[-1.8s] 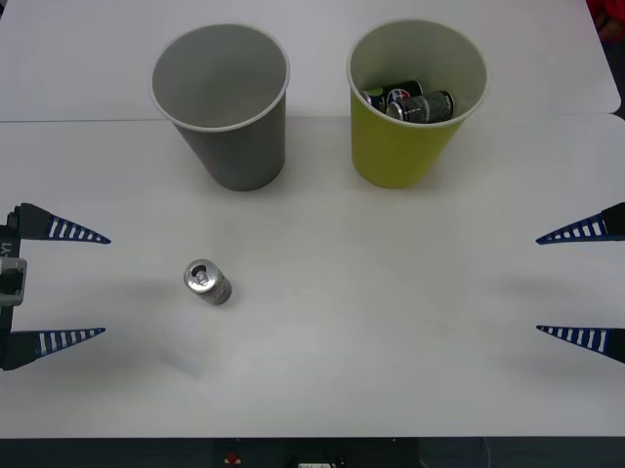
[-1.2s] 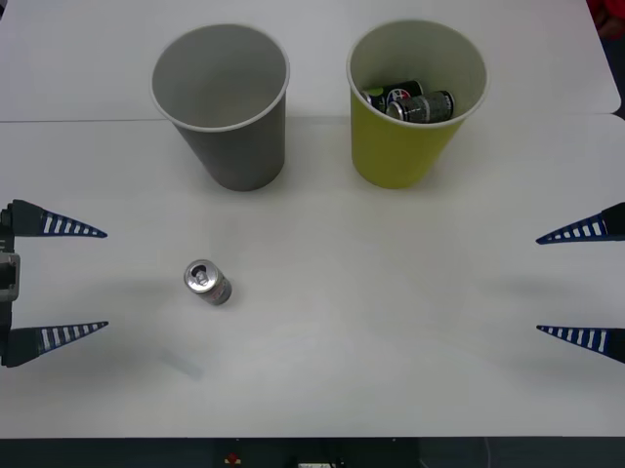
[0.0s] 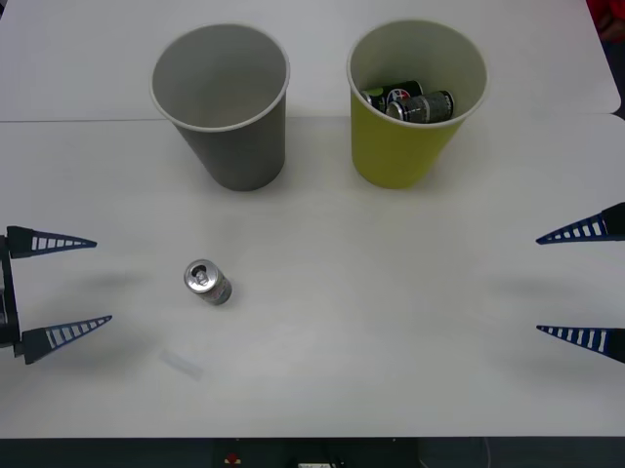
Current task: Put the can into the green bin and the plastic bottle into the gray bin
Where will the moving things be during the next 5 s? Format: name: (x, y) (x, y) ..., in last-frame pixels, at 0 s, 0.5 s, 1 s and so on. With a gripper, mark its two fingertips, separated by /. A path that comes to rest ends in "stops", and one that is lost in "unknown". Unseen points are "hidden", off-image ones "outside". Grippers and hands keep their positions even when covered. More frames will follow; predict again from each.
black Pepsi can: (208, 282) (208, 282) (208, 282) (208, 282) (208, 282) (208, 281) (203, 272) (199, 263) (197, 253) (216, 230) (245, 189)
robot's left gripper: (107, 317)/(93, 250) (129, 324)/(111, 262) (171, 321)/(148, 266) (210, 310)/(185, 259) (237, 302)/(209, 253) (229, 285)/(220, 270) (228, 280)/(227, 277) (218, 271)/(217, 267) (216, 257)/(215, 253) (236, 236)/(234, 233) (263, 195)/(260, 192)

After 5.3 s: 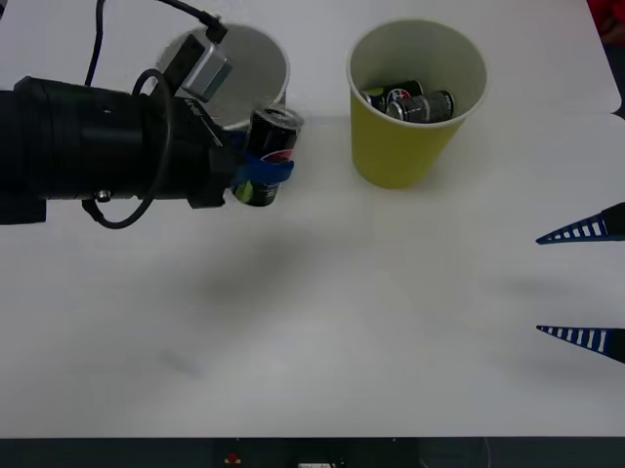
black Pepsi can: (267, 155) (304, 76) (350, 57) (396, 44) (412, 50) (402, 75) (392, 99) (388, 109) stops
robot's left gripper: (284, 157)/(281, 154) (318, 82)/(315, 78) (381, 30)/(378, 27) (418, 33)/(414, 30) (429, 38)/(413, 25) (430, 58)/(386, 4) (346, 105)/(316, 41) (257, 177)/(241, 102) (188, 243)/(182, 163) (137, 292)/(133, 211) (119, 317)/(113, 234)

